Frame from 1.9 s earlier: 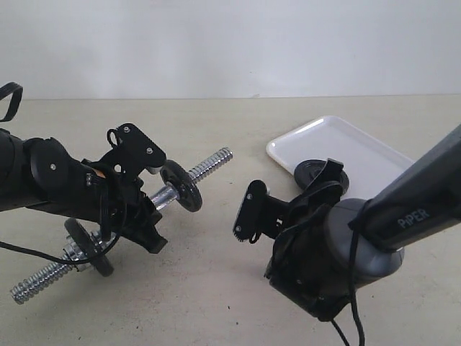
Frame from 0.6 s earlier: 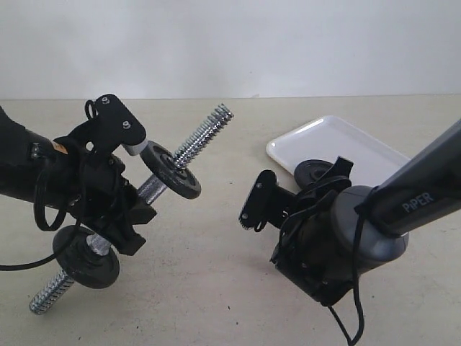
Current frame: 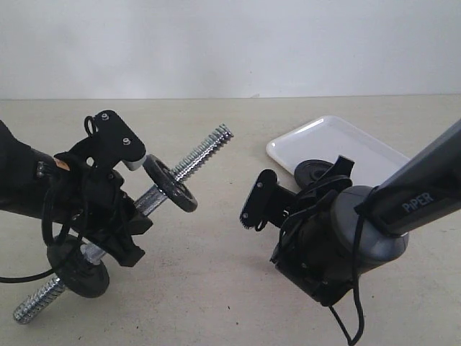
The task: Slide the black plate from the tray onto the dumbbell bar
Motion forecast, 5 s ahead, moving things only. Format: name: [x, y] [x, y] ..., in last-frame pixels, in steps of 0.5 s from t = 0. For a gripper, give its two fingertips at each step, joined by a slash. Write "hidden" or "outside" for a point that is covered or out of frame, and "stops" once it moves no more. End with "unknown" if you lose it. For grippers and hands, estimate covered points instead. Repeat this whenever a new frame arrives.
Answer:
robot's right gripper: [312, 207]/[319, 193] [313, 206]/[320, 191] [313, 206]/[320, 191] [309, 213]/[322, 187] [309, 211]/[324, 184] [299, 209]/[315, 182] [302, 209]/[316, 182] [301, 200]/[315, 174] [299, 199]/[312, 172] [306, 196]/[320, 170] [306, 191]/[310, 183]

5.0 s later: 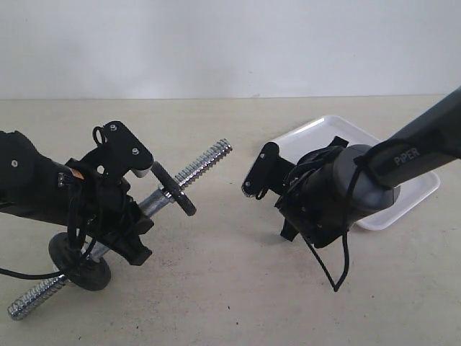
black weight plate: hidden hidden hidden hidden [357, 169] [372, 169] [376, 171] [378, 175] [368, 175] [359, 174] [358, 175]
robot's right gripper: [306, 190]/[311, 183] [306, 191]/[310, 183] [305, 188]/[309, 180] [317, 169]/[322, 162] [332, 155]/[338, 150] [359, 158]/[366, 154] [361, 161]/[368, 157] [361, 145]/[368, 142] [363, 153]/[370, 151] [349, 156]/[357, 154] [346, 157]/[353, 154]

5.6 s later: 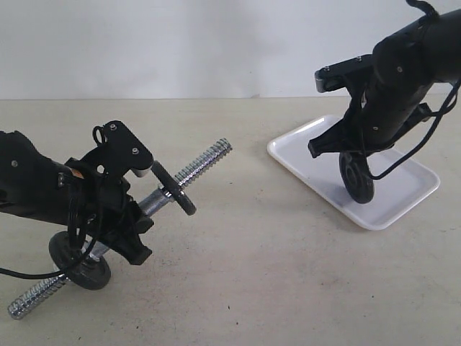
black weight plate: [357, 177] [354, 172] [354, 175] [349, 171] [338, 160] [325, 153] [303, 160] [294, 153] [285, 148] [277, 150] [273, 152]
chrome dumbbell bar with plates: [125, 227] [125, 227] [125, 227] [127, 227] [132, 228] [137, 228] [140, 231] [140, 231] [140, 231] [140, 232] [147, 237]
robot's left gripper: [141, 210]/[151, 224] [141, 210]/[151, 224] [141, 210]/[151, 224] [141, 210]/[151, 224] [141, 210]/[151, 224] [156, 215]/[165, 230] [158, 217]/[167, 231] [158, 216]/[167, 230] [158, 216]/[167, 230] [158, 216]/[167, 230] [166, 222]/[175, 236]
robot's right gripper: [348, 160]/[355, 157] [342, 158]/[349, 156] [342, 157]/[349, 154] [352, 139]/[359, 136] [353, 126]/[360, 124] [318, 129]/[326, 126] [294, 137]/[301, 133] [275, 122]/[283, 117] [276, 122]/[284, 118] [271, 124]/[278, 120] [263, 127]/[271, 123]

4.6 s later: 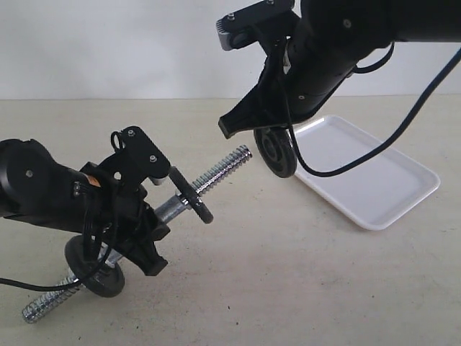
black weight plate: [275, 150] [273, 153] [268, 157] [267, 157] [266, 156] [266, 157] [266, 161] [264, 165] [252, 167] [242, 169] [236, 186]
chrome dumbbell bar with plates: [140, 232] [148, 238] [148, 238] [148, 238] [148, 238] [148, 238] [148, 239] [147, 239] [150, 236] [151, 235] [145, 247]
robot's left gripper: [159, 217]/[169, 231] [166, 222]/[176, 236] [166, 222]/[176, 236] [166, 222]/[176, 236] [166, 222]/[176, 236] [166, 222]/[176, 236] [166, 222]/[176, 236] [166, 223]/[176, 237] [166, 221]/[176, 235] stops
robot's right gripper: [266, 124]/[274, 120] [263, 127]/[270, 123] [256, 132]/[264, 128] [255, 145]/[262, 140] [253, 125]/[261, 120] [256, 131]/[263, 127] [254, 133]/[262, 129] [251, 143]/[258, 138] [240, 136]/[247, 132] [222, 148]/[230, 143] [215, 153]/[222, 147]

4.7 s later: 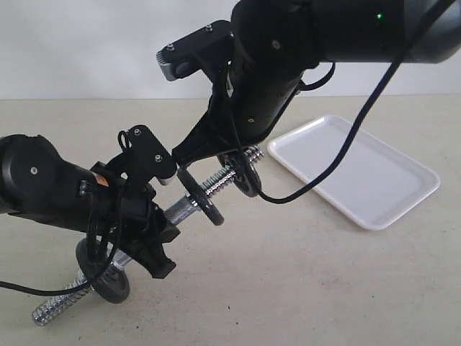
black weight plate: [240, 170] [234, 197] [233, 209] [234, 211] [234, 218] [234, 218] [233, 218] [233, 218] [233, 218] [231, 220] [219, 231]
chrome dumbbell bar with plates: [150, 235] [143, 255] [140, 261] [140, 261] [139, 265] [139, 265] [138, 266] [138, 266] [138, 266] [137, 269] [135, 275]
robot's left gripper: [169, 219]/[179, 233] [168, 221]/[178, 236] [163, 262]/[172, 278] [167, 243]/[176, 258] [166, 248]/[175, 263] [166, 248]/[175, 263] [166, 248]/[175, 263] [166, 248]/[175, 263] [166, 248]/[175, 263] [166, 248]/[175, 263] [162, 260]/[171, 275]
robot's right gripper: [215, 152]/[222, 147] [204, 151]/[218, 142] [160, 157]/[199, 132] [190, 113]/[225, 88] [321, 63]/[321, 63] [332, 116]/[332, 116] [295, 143]/[295, 143] [269, 174]/[269, 174] [258, 190]/[258, 190] [243, 205]/[243, 204] [215, 227]/[215, 227]

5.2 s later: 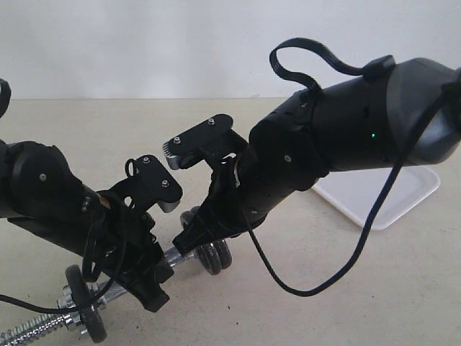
black weight plate: [211, 238] [211, 227] [206, 214] [197, 202] [222, 160] [227, 143] [241, 144] [252, 144] [239, 134] [233, 131] [235, 131]
chrome dumbbell bar with plates: [135, 277] [140, 267] [151, 261] [169, 257] [202, 209] [221, 187] [238, 188] [248, 188] [241, 176] [236, 172] [235, 173]
robot's left gripper: [163, 259]/[172, 274] [165, 249]/[174, 264] [163, 248]/[177, 256] [172, 246]/[189, 246] [210, 193]/[225, 191] [224, 174]/[238, 168] [238, 171]/[252, 165] [250, 181]/[264, 175] [236, 162]/[249, 155] stops
robot's right gripper: [214, 227]/[214, 227] [248, 199]/[248, 199] [295, 146]/[295, 146] [328, 122]/[328, 122] [368, 121]/[368, 121] [372, 150]/[372, 150] [368, 156]/[368, 156] [362, 159]/[362, 159] stops

